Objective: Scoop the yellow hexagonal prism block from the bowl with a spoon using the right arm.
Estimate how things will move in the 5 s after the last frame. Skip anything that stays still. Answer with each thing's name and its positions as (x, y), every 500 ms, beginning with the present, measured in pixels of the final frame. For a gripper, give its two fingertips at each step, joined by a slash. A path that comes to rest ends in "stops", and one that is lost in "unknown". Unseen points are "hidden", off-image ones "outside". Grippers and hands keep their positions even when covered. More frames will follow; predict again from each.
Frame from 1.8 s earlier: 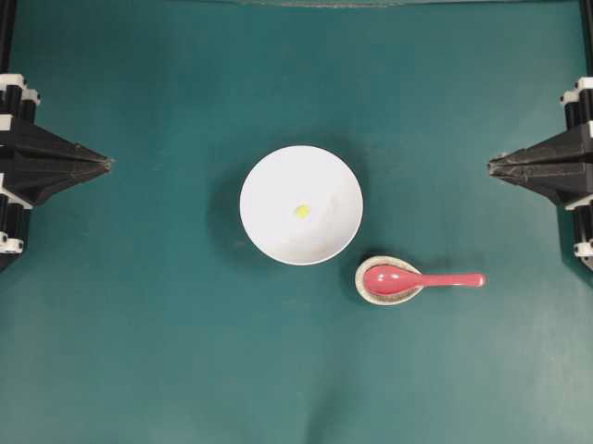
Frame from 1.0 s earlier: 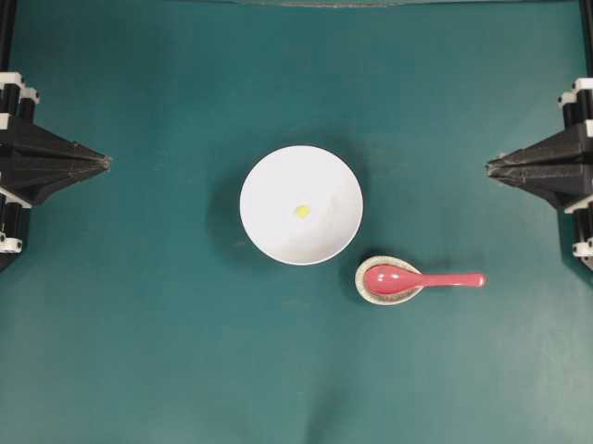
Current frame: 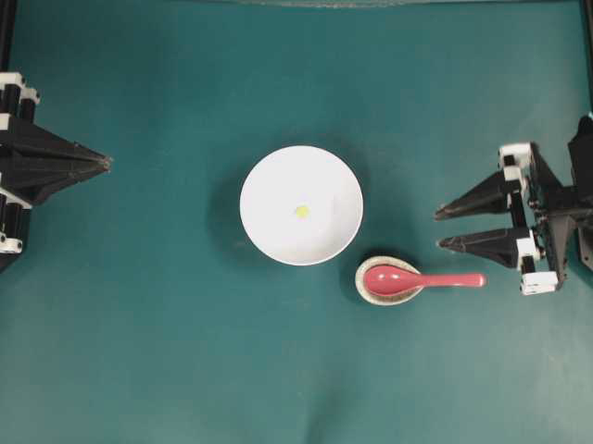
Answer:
red ceramic spoon: (420, 279) (420, 279) (420, 279) (420, 279) (420, 279) (417, 276) (411, 269) (405, 262) (373, 226) (358, 209) (347, 204)
robot's right gripper: (449, 256)/(441, 202) (444, 279)/(436, 233) (445, 293)/(438, 248) (444, 302)/(439, 258) (443, 300)/(438, 256) (441, 295)/(438, 261) (441, 295)/(437, 262) (432, 280)/(428, 245) (393, 241)/(393, 206) (379, 208)/(382, 175) (361, 215)/(364, 184)

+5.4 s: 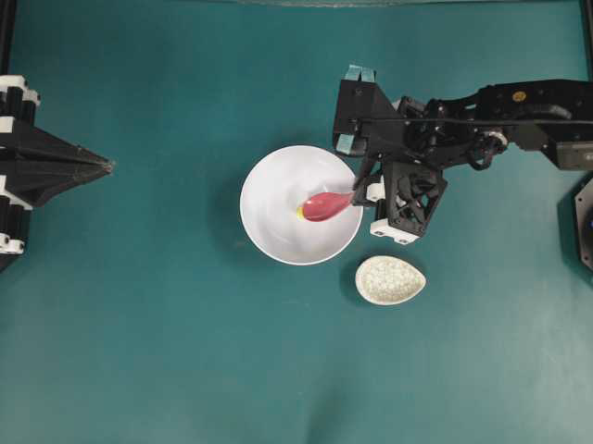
red ceramic spoon: (342, 201) (349, 198) (341, 203) (324, 204) (309, 202) (300, 199) (295, 196) (296, 188) (303, 175) (327, 160) (347, 147)
yellow hexagonal prism block: (302, 211) (302, 211) (296, 211) (282, 209) (268, 206) (260, 204) (255, 202) (254, 193) (259, 179) (285, 161) (306, 146)
robot's right gripper: (358, 211)/(363, 180) (363, 208)/(369, 177) (356, 214)/(362, 184) (335, 218)/(341, 188) (314, 212)/(319, 181) (302, 207)/(308, 176) (298, 204)/(303, 172) (296, 199)/(302, 167) (309, 187)/(316, 155) (343, 171)/(348, 135) (369, 167)/(374, 131)

